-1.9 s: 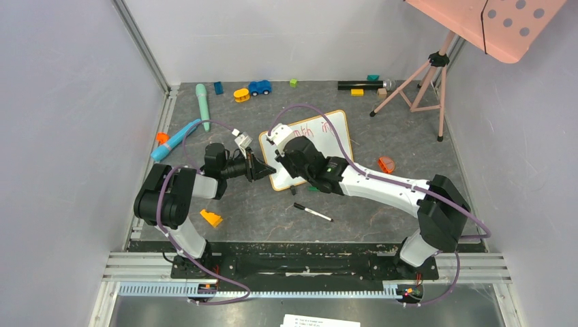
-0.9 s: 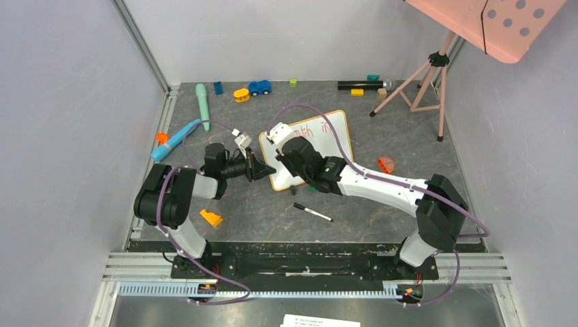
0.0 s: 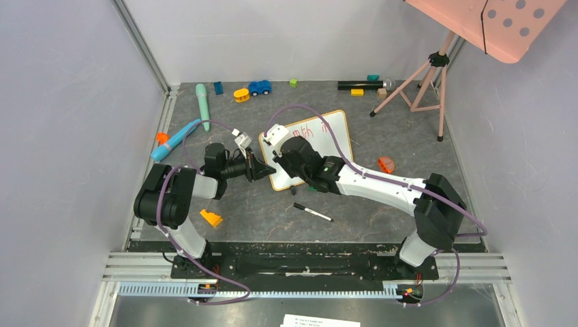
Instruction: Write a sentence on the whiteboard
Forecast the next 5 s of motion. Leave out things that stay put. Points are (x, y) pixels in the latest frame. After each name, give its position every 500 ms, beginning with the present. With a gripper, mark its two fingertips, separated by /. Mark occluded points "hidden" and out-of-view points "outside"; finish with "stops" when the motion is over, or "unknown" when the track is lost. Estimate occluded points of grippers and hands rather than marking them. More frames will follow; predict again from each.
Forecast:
robot's right gripper: (286, 159)/(287, 158) (289, 164)/(290, 162) (292, 162)/(293, 161) (292, 156)/(293, 155) (296, 158)/(297, 157) (294, 157)/(296, 156) (297, 160)/(298, 159) (299, 161)/(300, 160) (299, 154)/(300, 153) (303, 155)/(304, 154) (305, 156)/(307, 154)

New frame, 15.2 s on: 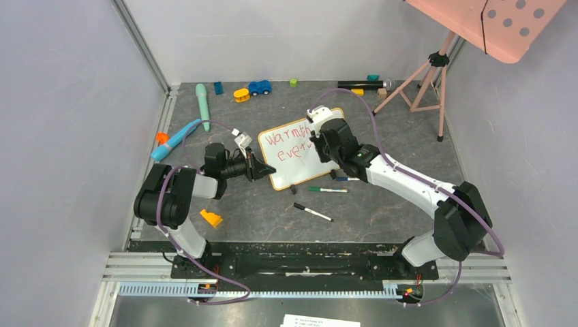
red marker: hidden hidden (323, 157) (323, 155) (328, 145) (331, 142) (331, 142) (332, 152) stops

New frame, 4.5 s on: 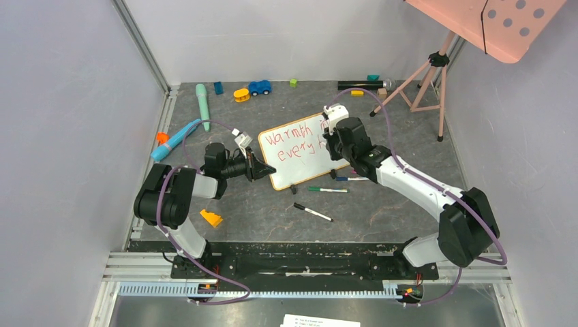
robot's right gripper: (329, 145)/(331, 144) (330, 147)/(331, 146) (333, 150)/(334, 149) (333, 142)/(334, 141) (332, 143)/(333, 143) (332, 146)/(334, 145) (335, 146)/(336, 146) (335, 141)/(336, 140) (337, 147)/(338, 146) (339, 145)/(341, 144) (341, 139)/(343, 138)

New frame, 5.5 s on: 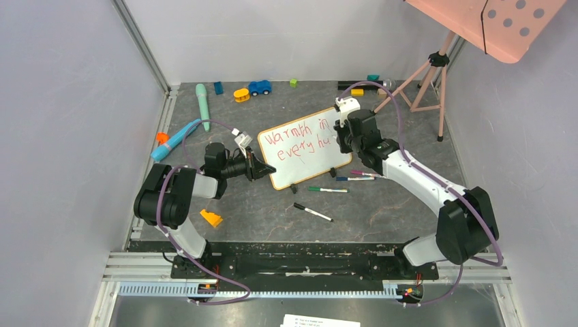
robot's left gripper: (274, 168)/(275, 168) (274, 168)/(275, 168) (274, 168)/(275, 168) (274, 168)/(275, 168) (274, 168)/(274, 168) (274, 168)/(274, 168) (274, 168)/(274, 168) (268, 163)/(278, 172) (259, 166)/(273, 175) (241, 154)/(259, 159) (214, 159)/(236, 150)
robot's right gripper: (339, 139)/(341, 138) (338, 138)/(339, 137) (338, 143)/(340, 143) (339, 142)/(341, 141) (339, 137)/(340, 137) (341, 145)/(342, 144) (340, 152)/(342, 151) (340, 146)/(341, 145) (340, 145)/(342, 144) (342, 144)/(344, 143) (344, 140)/(346, 140)

